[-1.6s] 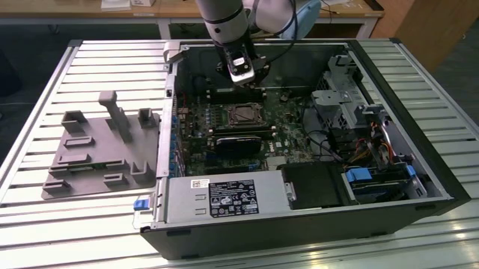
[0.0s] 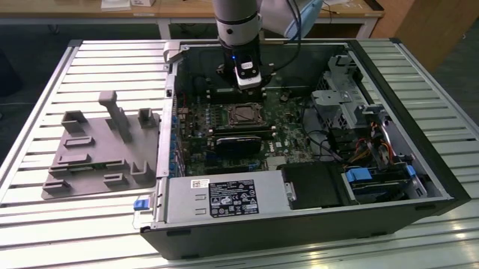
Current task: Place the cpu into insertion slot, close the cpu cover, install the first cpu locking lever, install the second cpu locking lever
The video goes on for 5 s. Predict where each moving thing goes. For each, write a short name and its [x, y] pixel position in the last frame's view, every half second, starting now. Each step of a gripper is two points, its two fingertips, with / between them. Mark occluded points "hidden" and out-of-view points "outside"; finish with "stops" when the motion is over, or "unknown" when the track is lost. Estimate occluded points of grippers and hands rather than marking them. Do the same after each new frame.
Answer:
gripper: [247, 101]/[247, 101] [248, 104]/[248, 104] [248, 108]/[248, 108] [248, 111]/[248, 111] [248, 113]/[247, 113] [248, 113]/[247, 113] [247, 112]/[247, 112] [247, 111]/[247, 111] stops

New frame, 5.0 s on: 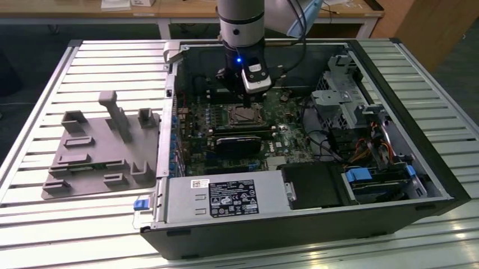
gripper: [248, 108]/[248, 108] [248, 108]/[248, 108] [248, 109]/[248, 109] [249, 111]/[248, 111] [249, 114]/[249, 114] [250, 118]/[249, 118] [249, 120]/[249, 119] [248, 120]/[247, 120] [245, 121]/[245, 121] stops

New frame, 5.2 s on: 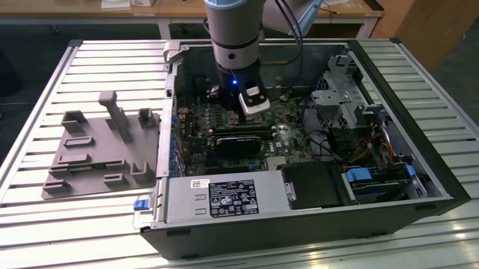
gripper: [243, 122]/[243, 122] [241, 125]/[241, 125] [240, 125]/[240, 125] [239, 125]/[239, 125] [236, 127]/[236, 127] [234, 127]/[233, 127] [232, 127]/[232, 127] stops

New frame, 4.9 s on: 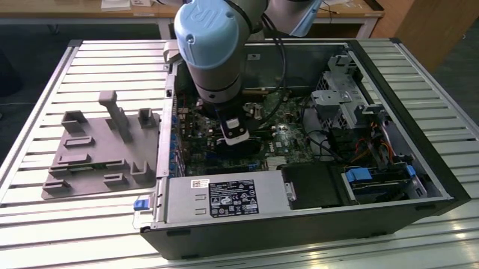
gripper: [229, 126]/[229, 126] [229, 126]/[228, 126] [229, 126]/[228, 126] [229, 122]/[229, 122] [229, 121]/[229, 121] [233, 121]/[232, 121] [238, 121]/[238, 121] [243, 121]/[243, 121] [245, 121]/[245, 121] [246, 119]/[246, 119] [246, 116]/[245, 116]

